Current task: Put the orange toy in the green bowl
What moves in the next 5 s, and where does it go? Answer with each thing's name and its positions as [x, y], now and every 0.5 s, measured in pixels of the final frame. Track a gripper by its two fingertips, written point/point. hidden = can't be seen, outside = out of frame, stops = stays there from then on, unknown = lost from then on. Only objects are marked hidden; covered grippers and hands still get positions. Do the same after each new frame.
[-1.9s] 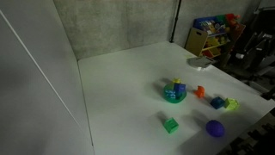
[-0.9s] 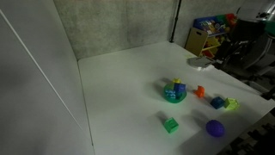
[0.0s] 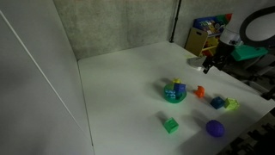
gripper: [220, 70]/[206, 73] [214, 76]/[202, 78] [211, 82]/[200, 85] [212, 86]/[202, 89] [207, 88]/[202, 90] [204, 89]/[203, 89] [203, 81]/[200, 82] [208, 77]/[199, 81] [211, 81]/[201, 85] [210, 87]/[200, 92] [207, 89]/[200, 92]

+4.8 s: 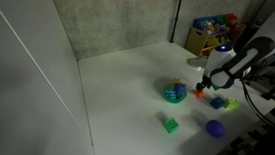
orange toy: [199, 92] [200, 91] [194, 82] [188, 73] [177, 77] [175, 87] [175, 94] [175, 95] [172, 93] [170, 91] [170, 91]
gripper: [208, 88]/[199, 92] [205, 89]/[202, 91] [201, 80]/[199, 81] [193, 70]/[192, 71] [184, 73]/[182, 74] [181, 84]/[179, 85] [181, 92]/[179, 93] [181, 91]/[178, 93] [185, 80]/[175, 86] [192, 69]/[181, 75] [207, 58]/[195, 64]

